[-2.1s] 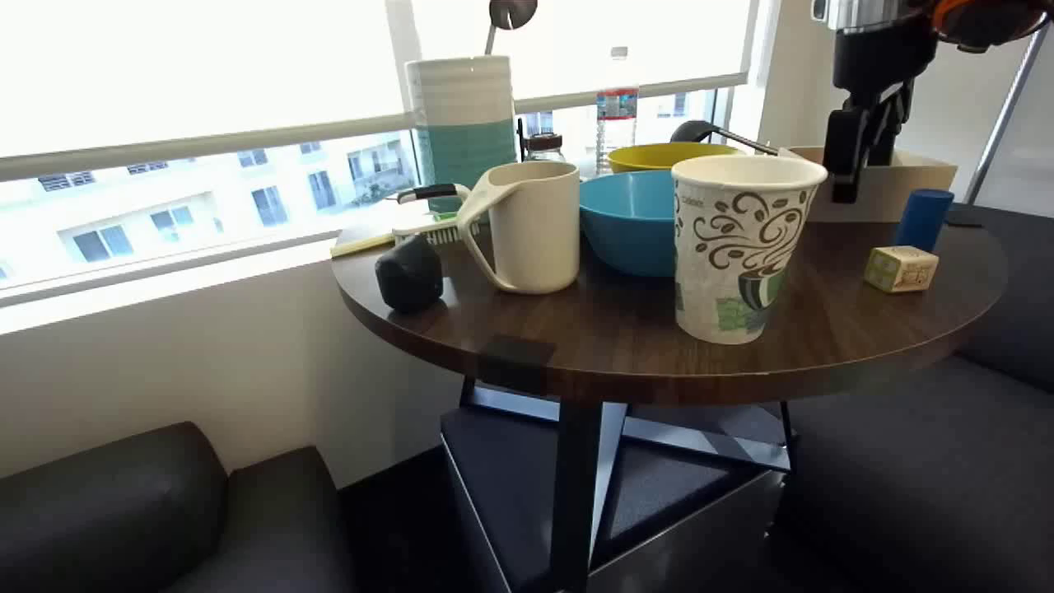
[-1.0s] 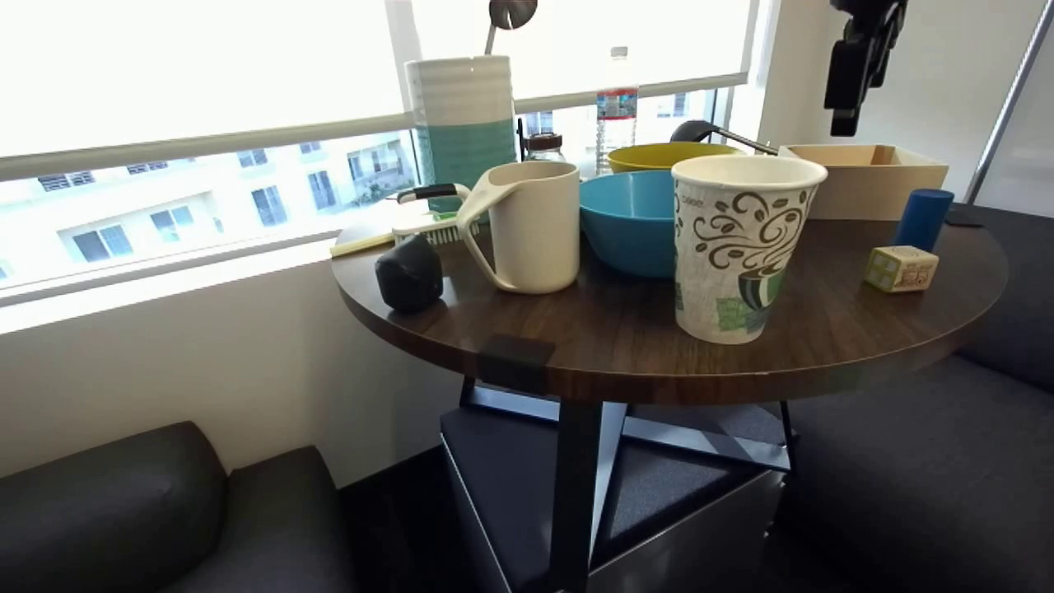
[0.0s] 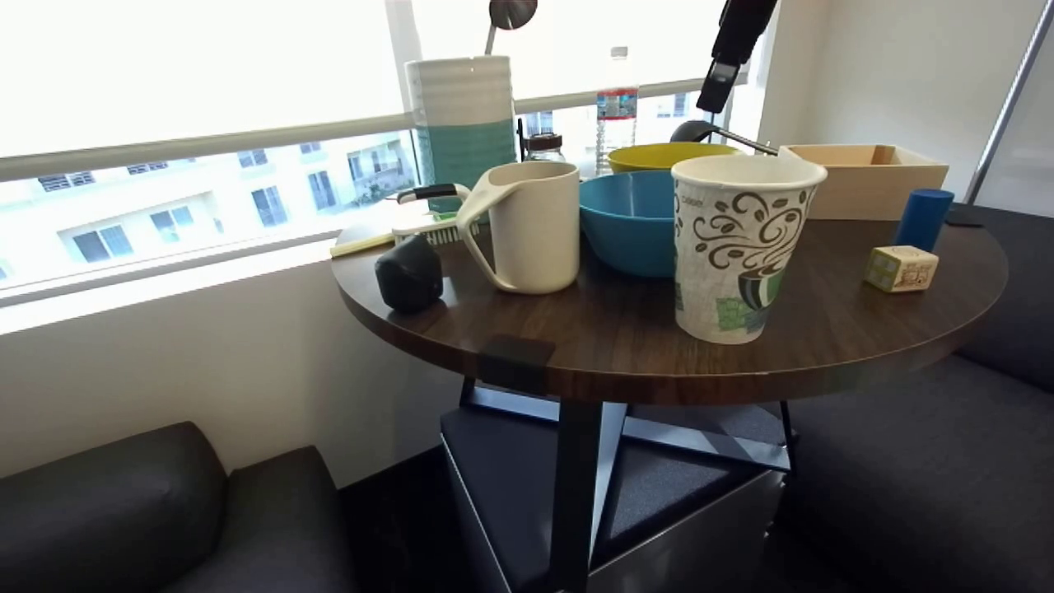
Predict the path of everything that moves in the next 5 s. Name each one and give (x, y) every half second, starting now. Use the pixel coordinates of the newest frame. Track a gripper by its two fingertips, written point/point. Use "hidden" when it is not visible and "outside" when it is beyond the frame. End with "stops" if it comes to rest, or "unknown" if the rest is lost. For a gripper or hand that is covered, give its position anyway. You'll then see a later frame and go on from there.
cream plastic mug: (527, 226) (527, 226) (527, 226) (527, 226) (527, 226) (527, 224) (528, 221) (529, 218) (501, 156) (542, 61) (610, 54)
gripper: (717, 83)/(707, 109) (698, 80)/(698, 108) (585, 58)/(587, 91) (535, 120)/(523, 149) (542, 137)/(526, 160) (564, 171)/(556, 190) (556, 177)/(552, 182) (545, 173)/(544, 174) (518, 110)/(517, 110) outside outside

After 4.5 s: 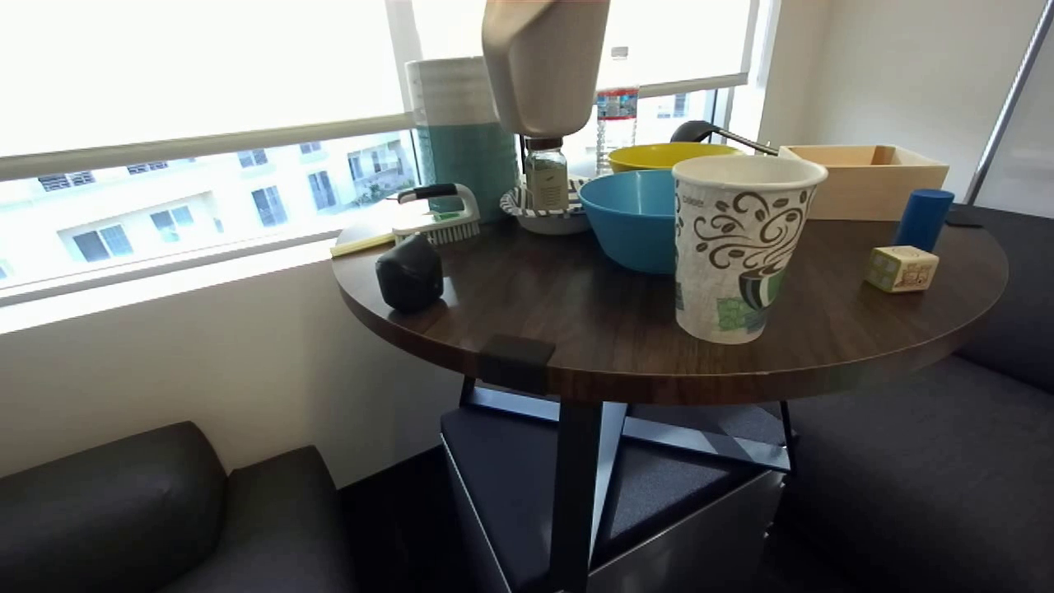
cream plastic mug: (545, 54) (615, 54) (680, 53) (718, 45) (756, 36) (787, 54) (822, 53) (816, 49) (827, 36) (809, 30) (795, 43)
gripper: outside outside outside outside outside outside outside (745, 4)/(750, 6) outside/(758, 1) outside/(739, 1) (719, 13)/(725, 15)

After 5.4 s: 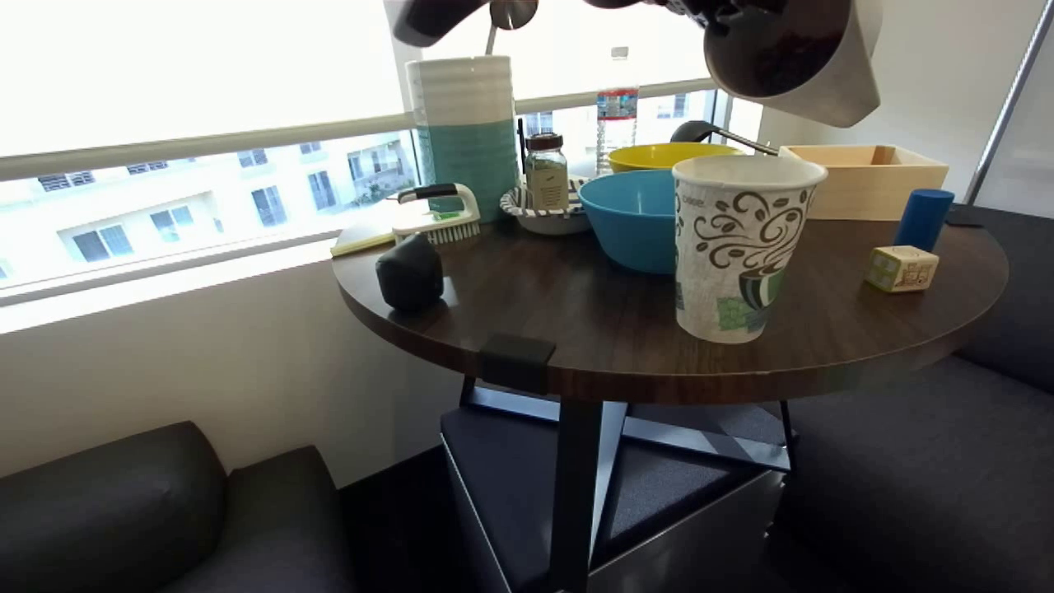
cream plastic mug: (794, 43) (788, 36) (781, 3) hidden (757, 1) (677, 6) (627, 19) (598, 10) stops
gripper: (715, 11)/(722, 13) (709, 8)/(715, 10) outside outside outside outside outside outside outside outside outside

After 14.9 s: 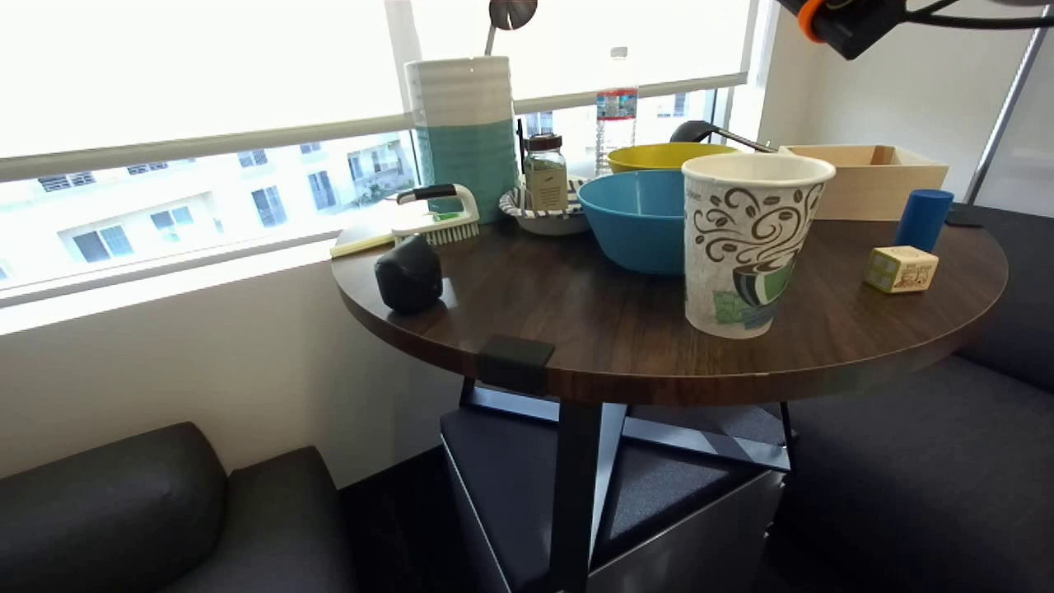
cream plastic mug: hidden hidden hidden (516, 0) (517, 0) (538, 2) (565, 12) (601, 21) (630, 43) (680, 41) (721, 30)
gripper: outside outside outside outside outside outside outside outside outside (718, 15)/(717, 17) outside

